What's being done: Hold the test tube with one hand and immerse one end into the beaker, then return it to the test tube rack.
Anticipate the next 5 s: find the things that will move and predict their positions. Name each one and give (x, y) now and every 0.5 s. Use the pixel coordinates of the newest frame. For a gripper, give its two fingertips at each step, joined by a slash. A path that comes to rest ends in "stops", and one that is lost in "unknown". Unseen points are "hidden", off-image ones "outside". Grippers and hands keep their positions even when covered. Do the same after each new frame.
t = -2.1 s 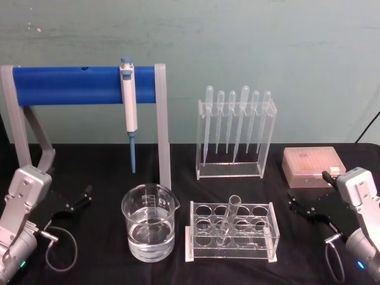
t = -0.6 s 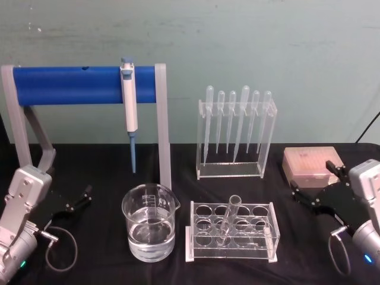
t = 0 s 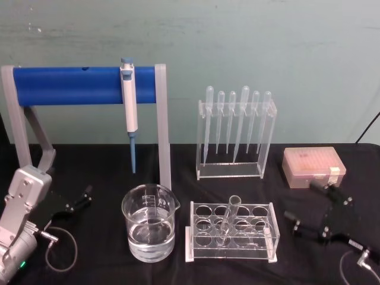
glass test tube: (229, 219) (229, 219) (229, 219) (229, 219) (229, 219) (229, 218) (231, 215) (233, 203) (230, 184) (218, 168) (179, 154)
robot's right gripper: (287, 216)/(311, 186) (253, 243)/(269, 203) (229, 240)/(243, 200) (221, 233)/(235, 194) (221, 229)/(233, 197) (226, 219)/(231, 206) (227, 217)/(231, 208) (231, 198)/(235, 190) (232, 176)/(237, 168) (216, 152)/(221, 144) (172, 145)/(176, 137)

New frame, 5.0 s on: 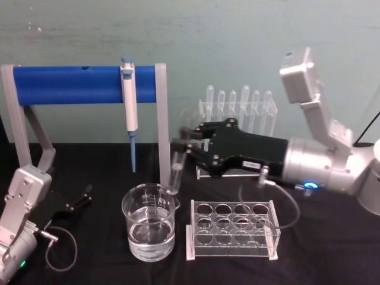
glass test tube: (180, 153) (171, 171) (162, 188) (158, 197) (157, 199) (157, 201) stops
robot's right gripper: (176, 144)/(180, 135) (153, 162)/(157, 154) (151, 185)/(154, 177) (153, 194)/(157, 186) stops

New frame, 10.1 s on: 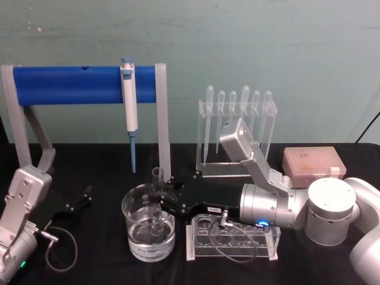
glass test tube: (157, 202) (157, 202) (157, 202) (157, 202) (157, 202) (157, 201) (159, 196) (167, 180) (176, 164) (194, 152) (218, 152)
robot's right gripper: (152, 196)/(156, 188) (152, 196)/(156, 188) (152, 196)/(156, 188) (152, 196)/(156, 188) (152, 196)/(156, 188) (152, 196)/(156, 188) (152, 191)/(155, 183) (154, 171)/(158, 163) (166, 153)/(170, 144) (192, 142)/(197, 135) (216, 138)/(222, 132)

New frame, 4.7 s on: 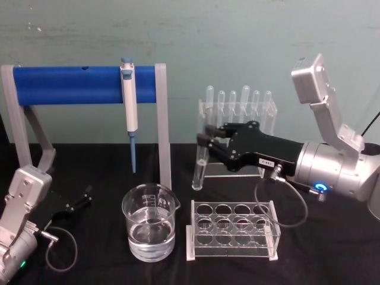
glass test tube: (203, 149) (228, 154) (232, 168) (236, 181) (239, 190) (236, 190) (235, 193) (234, 199) (233, 204) (233, 208) (233, 211)
robot's right gripper: (201, 139)/(206, 132) (225, 143)/(231, 137) (233, 153)/(240, 147) (233, 174)/(238, 167) (237, 183)/(242, 175) (234, 182)/(239, 174) (232, 185)/(238, 178) (230, 192)/(235, 184) (230, 197)/(235, 190) (230, 203)/(235, 195) (230, 205)/(235, 198)

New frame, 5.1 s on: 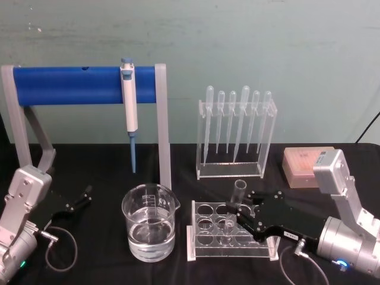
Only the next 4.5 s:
robot's right gripper: (230, 206)/(235, 199) (228, 208)/(233, 201) (226, 210)/(234, 198) (221, 217)/(239, 191) (223, 196)/(247, 162) (250, 159)/(281, 139) (266, 157)/(303, 150) (262, 162)/(299, 156) stops

